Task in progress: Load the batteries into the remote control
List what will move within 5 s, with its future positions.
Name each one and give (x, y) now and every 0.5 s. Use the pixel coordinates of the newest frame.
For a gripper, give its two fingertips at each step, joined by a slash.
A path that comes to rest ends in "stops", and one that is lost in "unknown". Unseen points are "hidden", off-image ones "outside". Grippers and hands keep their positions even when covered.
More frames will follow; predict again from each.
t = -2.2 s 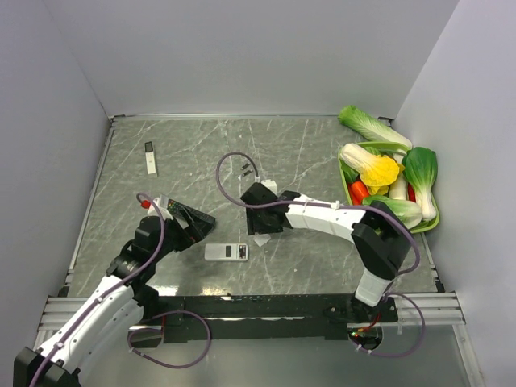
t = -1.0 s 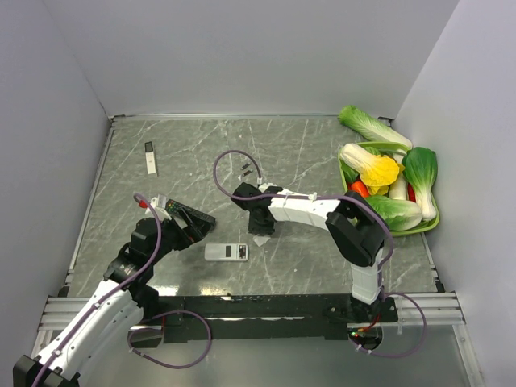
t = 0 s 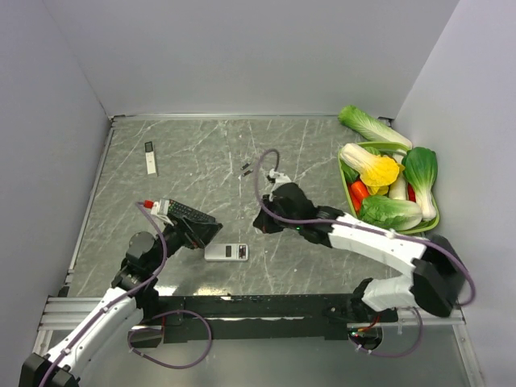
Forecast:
small white battery cover: hidden (245, 218) (246, 230) (247, 240) (248, 249) (248, 251) (257, 238) hidden hidden hidden hidden
robot's left gripper: (207, 222)/(221, 224) (219, 215)/(224, 231) (233, 222)/(228, 255) (251, 223)/(241, 254) (257, 243)/(248, 261) (253, 253)/(251, 257) (258, 244)/(258, 245) (260, 235)/(260, 235) (253, 227)/(253, 227) (252, 230)/(252, 230) (251, 231)/(251, 231)
robot's right gripper: (255, 223)/(255, 223) (246, 221)/(246, 221) (251, 241)/(251, 241) (254, 251)/(254, 251) (254, 252)/(254, 252) (253, 254)/(253, 254) (259, 254)/(250, 228) (264, 244)/(269, 210) (258, 242)/(261, 212) (255, 239)/(256, 213) (250, 237)/(249, 216)

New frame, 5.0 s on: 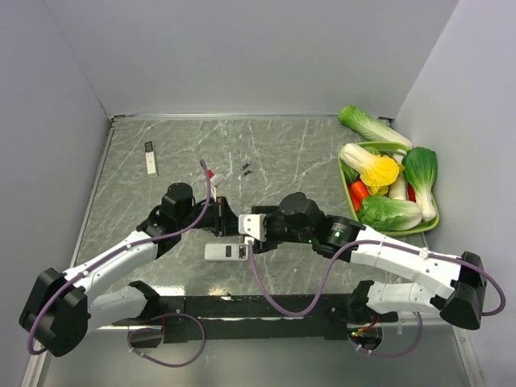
robot's left gripper: (251, 231)/(251, 231) (251, 232)/(251, 232) (248, 231)/(251, 231) (212, 224)/(233, 222) (195, 244)/(220, 239) (197, 252)/(219, 248) (199, 252)/(219, 247) (200, 251)/(220, 247) (203, 251)/(220, 247) (199, 252)/(221, 247) (204, 269)/(229, 262)
robot's right gripper: (250, 237)/(249, 216) (250, 237)/(249, 219) (250, 237)/(249, 220) (248, 252)/(248, 236) (243, 257)/(244, 242) (246, 258)/(246, 244) (246, 258)/(247, 243) (245, 258)/(247, 244) (245, 256)/(246, 242) (248, 250)/(249, 236) (254, 241)/(256, 226)

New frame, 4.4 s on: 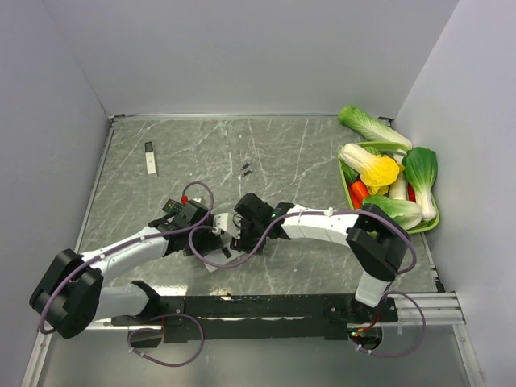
robot's left gripper: (201, 251)/(222, 246) (203, 266)/(228, 258) (207, 271)/(227, 266) (205, 261)/(224, 257) (204, 254)/(222, 250) stops
robot's right gripper: (248, 251)/(248, 237) (254, 241)/(256, 227) (253, 239)/(256, 225) (253, 244)/(255, 230) (250, 248)/(250, 234) (247, 251)/(246, 237) (247, 256)/(246, 242) stops

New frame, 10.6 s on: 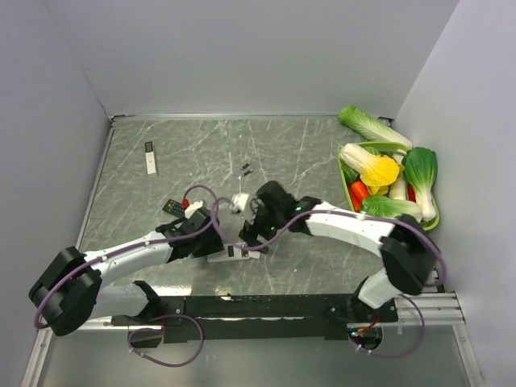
robot's right gripper: (249, 249)/(256, 227) (255, 242)/(270, 236) (254, 248)/(265, 248) (252, 249)/(262, 249) (249, 248)/(257, 247) (244, 245)/(252, 244) (247, 246)/(255, 245) (249, 244)/(256, 243) (253, 241)/(260, 239) (253, 246)/(261, 245) (249, 247)/(257, 245)

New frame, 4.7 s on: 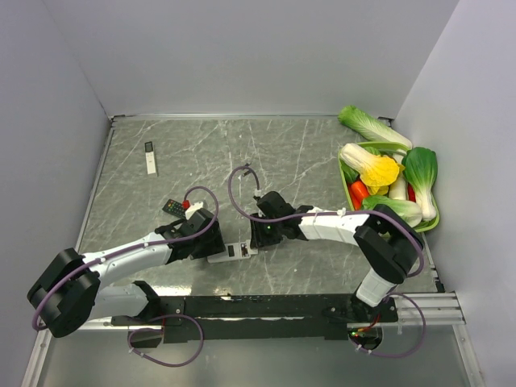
robot's left gripper: (206, 252)/(224, 247) (206, 252)/(224, 247) (206, 252)/(224, 247) (206, 252)/(223, 247) (207, 253)/(224, 248) (210, 256)/(225, 251) (203, 256)/(225, 247) (197, 251)/(222, 243) (204, 240)/(229, 236) (194, 228)/(218, 221) (174, 207)/(199, 200)
robot's right gripper: (251, 246)/(258, 244) (248, 248)/(255, 246) (245, 249)/(253, 246) (247, 250)/(254, 247) (247, 250)/(253, 248) (248, 251)/(253, 249) (250, 250)/(255, 248) (248, 245)/(254, 243) (263, 239)/(276, 236) (261, 250)/(269, 230) (256, 253)/(259, 229)

